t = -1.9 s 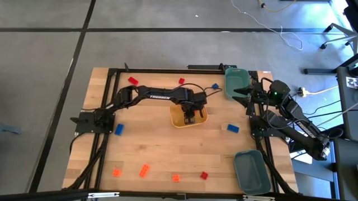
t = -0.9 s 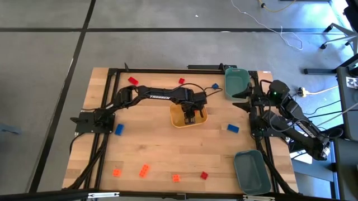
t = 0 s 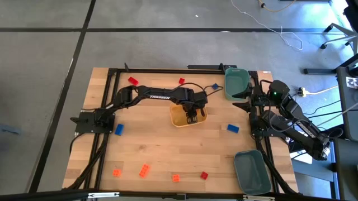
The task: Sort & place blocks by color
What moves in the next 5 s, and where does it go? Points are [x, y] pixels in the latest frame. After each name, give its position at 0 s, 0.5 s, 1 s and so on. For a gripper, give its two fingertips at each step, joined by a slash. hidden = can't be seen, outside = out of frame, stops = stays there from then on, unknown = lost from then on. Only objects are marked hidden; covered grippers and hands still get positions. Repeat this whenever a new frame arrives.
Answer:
robot's right gripper: [232, 103]/[232, 96] [232, 103]/[232, 96] [232, 103]/[232, 96] [232, 103]/[232, 96] [232, 103]/[232, 96] [232, 100]/[232, 94] [221, 107]/[221, 101] [205, 115]/[204, 108] [197, 115]/[196, 109] [198, 117]/[197, 111] [198, 119]/[196, 112]

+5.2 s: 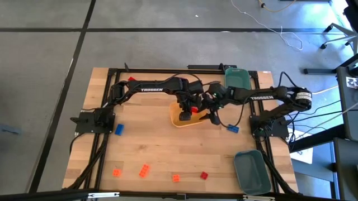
long orange brick: [193, 109] [190, 118] stops
long blue brick: [233, 128] [233, 128] [233, 128] [233, 128] [233, 128] [233, 128] hidden hidden hidden hidden [234, 85]
robot's left gripper: [191, 112]/[191, 118] [192, 111]/[191, 118] [184, 96]/[184, 103] [173, 85]/[174, 93] [165, 82]/[167, 90] [165, 83]/[166, 91] stops
robot's right gripper: [199, 119]/[197, 112] [198, 120]/[196, 113] [204, 110]/[203, 103] [216, 109]/[217, 103] [221, 114]/[224, 109] [236, 126]/[240, 121] [231, 132]/[235, 126] [231, 130]/[233, 126] [223, 124]/[226, 120] [229, 98]/[233, 95] [232, 87]/[236, 85]

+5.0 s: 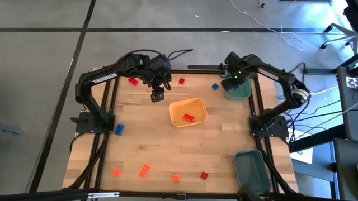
robot's left gripper: [163, 83]/[164, 92] [163, 83]/[164, 91] [163, 83]/[164, 91] [163, 83]/[164, 91] [159, 84]/[160, 92] [145, 91]/[148, 99] [136, 123]/[143, 128] [139, 158]/[145, 163] [143, 166]/[149, 171] [143, 168]/[149, 173] [144, 170]/[150, 175]
robot's right gripper: [232, 87]/[236, 85] [230, 90]/[234, 88] [229, 91]/[235, 88] [229, 90]/[235, 87] [229, 82]/[234, 78] [223, 80]/[227, 75] [230, 75]/[233, 69] [234, 75]/[237, 69] stops

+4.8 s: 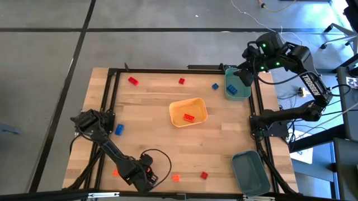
long orange brick: [144, 171] hidden hidden hidden hidden hidden hidden hidden hidden [181, 112] [181, 112]
robot's left gripper: [143, 169]/[149, 174] [144, 170]/[149, 174] [145, 170]/[148, 173] [146, 162]/[150, 165] [156, 135]/[159, 138] [176, 101]/[178, 105] [182, 107]/[185, 110] [182, 108]/[184, 112] [181, 108]/[184, 113] [187, 94]/[191, 100] [177, 74]/[183, 76]
robot's right gripper: [233, 74]/[237, 69] [233, 75]/[236, 69] [233, 86]/[232, 79] [235, 91]/[232, 84] [236, 92]/[232, 85] [235, 93]/[231, 86] [230, 94]/[227, 87] [230, 94]/[226, 87] [230, 94]/[226, 87] [230, 84]/[230, 77] [228, 77]/[231, 71]

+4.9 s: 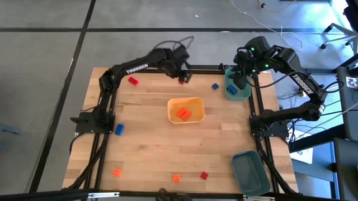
robot's left gripper: [179, 77]/[184, 80] [179, 73]/[184, 74] [180, 78]/[185, 80] [181, 79]/[186, 81] [181, 82]/[186, 83] [183, 82]/[188, 83] [182, 83]/[187, 83] [177, 83]/[183, 83] [172, 83]/[178, 84] [176, 80]/[181, 81] [176, 79]/[182, 80]

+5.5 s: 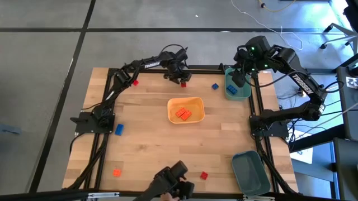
small red brick: [183, 84] [174, 86] [168, 87] [167, 87] [166, 87] [165, 86] [165, 86] [167, 79] [181, 75] [188, 79] [191, 85]
robot's left gripper: [180, 83]/[185, 84] [167, 86]/[172, 87] [162, 83]/[167, 85] [165, 83]/[171, 86] [165, 86]/[170, 88] [163, 85]/[169, 88] [162, 87]/[165, 89] [164, 80]/[168, 82] [181, 73]/[183, 75] [194, 86]/[194, 89] [194, 88]/[194, 91]
robot's right gripper: [229, 74]/[232, 68] [229, 74]/[232, 68] [229, 74]/[232, 68] [229, 74]/[232, 68] [229, 74]/[232, 68] [229, 74]/[232, 68] [229, 74]/[232, 68] [228, 75]/[232, 69] [225, 79]/[225, 71] [211, 90]/[207, 82] [201, 95]/[197, 87]

